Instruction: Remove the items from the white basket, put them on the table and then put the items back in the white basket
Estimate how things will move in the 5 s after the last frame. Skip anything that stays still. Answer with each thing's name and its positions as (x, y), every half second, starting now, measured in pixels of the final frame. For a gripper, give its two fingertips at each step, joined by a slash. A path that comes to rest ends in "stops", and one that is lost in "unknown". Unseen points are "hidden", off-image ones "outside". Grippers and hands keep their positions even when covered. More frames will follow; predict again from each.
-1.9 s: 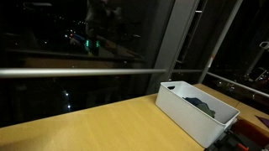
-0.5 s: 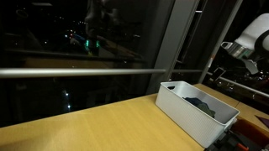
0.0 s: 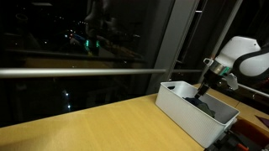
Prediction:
dark blue cloth: (193, 105) (193, 105) (192, 106) (192, 104) (191, 91) (195, 72) (184, 70) (178, 81) (160, 119) (154, 131) (154, 131)
plush radish with green leaves: (203, 113) (203, 114) (203, 114) (203, 113) (201, 106) (199, 107) hidden hidden hidden hidden hidden
gripper: (199, 91)/(196, 97) (191, 100)/(189, 107) (187, 105)/(185, 111) (188, 104)/(187, 106) (193, 85)/(192, 86) (196, 58)/(196, 60) (181, 45)/(181, 47) (175, 64)/(176, 66) (178, 65)/(180, 72) (201, 72)/(202, 79) (206, 95)/(206, 102)

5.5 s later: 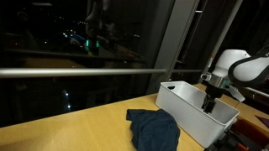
plush radish with green leaves: hidden hidden hidden (193, 99) (188, 75) (176, 90) (164, 104) (153, 117) stops
gripper: (203, 109)/(204, 117) (202, 117)/(202, 125) (197, 118)/(196, 122) (200, 100)/(200, 102) (197, 75)/(197, 76) (176, 74)/(177, 76) (176, 71)/(178, 76) (195, 80)/(197, 85) (190, 85)/(191, 92) (185, 96)/(185, 104) (182, 100)/(181, 107)

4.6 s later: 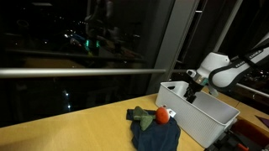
white towel: hidden hidden hidden (186, 90) (182, 86) (177, 81) (167, 91) (144, 132) (142, 135) stops
gripper: (185, 97)/(185, 105) (181, 101)/(180, 108) (179, 103)/(179, 106) (187, 89)/(187, 90) (192, 69)/(192, 70) (183, 66)/(183, 68) (173, 71)/(174, 74) (170, 66)/(176, 75) (171, 64)/(180, 76) (162, 83)/(169, 96) (152, 101)/(158, 113)

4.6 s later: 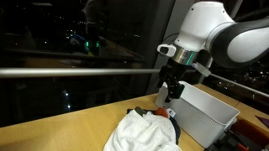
dark blue cloth: (154, 131) (154, 131) (153, 130) (152, 127) (151, 125) (151, 125) (151, 125) (151, 125) (151, 124) (150, 123) (150, 122)
plush radish with green leaves: (153, 117) (153, 117) (152, 115) (150, 112) (149, 110) (149, 110) (149, 110) (149, 110) (149, 110) stops
white towel: (142, 135) (142, 135) (141, 133) (139, 130) (138, 128) (138, 128) (138, 128) (138, 128) (138, 123) (139, 111) (150, 86)
gripper: (159, 87)/(167, 101) (151, 103)/(156, 116) (149, 113)/(152, 123) (149, 109)/(151, 113) (151, 95)/(151, 95) (155, 85)/(157, 88) (150, 94)/(155, 103) (144, 113)/(150, 124) (143, 116)/(146, 123) (145, 100)/(146, 101) (158, 66)/(159, 67)

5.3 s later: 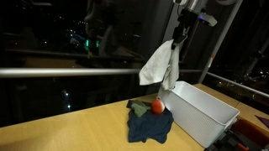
dark blue cloth: (150, 122) (150, 122) (150, 122) (150, 122) (150, 122) (150, 122) (150, 122) (150, 122) (150, 122) (148, 118) (148, 116)
plush radish with green leaves: (149, 108) (149, 108) (149, 108) (149, 108) (149, 108) (149, 108) (149, 108) (149, 108) (149, 107) (148, 104) (146, 99)
white towel: (161, 66) (177, 77) (192, 88) (197, 96) (195, 103) (193, 109) stops
gripper: (172, 48)/(172, 49) (202, 45)/(203, 45) (209, 71)/(210, 71) (205, 73)/(207, 76) (188, 66)/(195, 76) (174, 79)/(184, 90) (162, 83)/(170, 94) (154, 95)/(161, 105) (153, 99)/(158, 109) (155, 99)/(157, 103) (156, 97)/(156, 99)

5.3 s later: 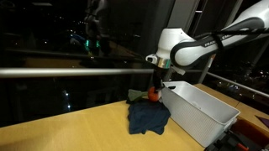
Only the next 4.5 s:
plush radish with green leaves: (145, 95) (165, 75) (182, 76) (189, 88) (192, 101) (192, 104) stops
gripper: (155, 91)/(155, 92) (173, 68)/(173, 69) (194, 71)/(194, 72) (198, 81)/(199, 85) (189, 68)/(192, 77) (163, 72)/(170, 84) (146, 97)/(153, 110) (145, 107)/(151, 119) (142, 110)/(147, 120) (142, 110)/(144, 115)

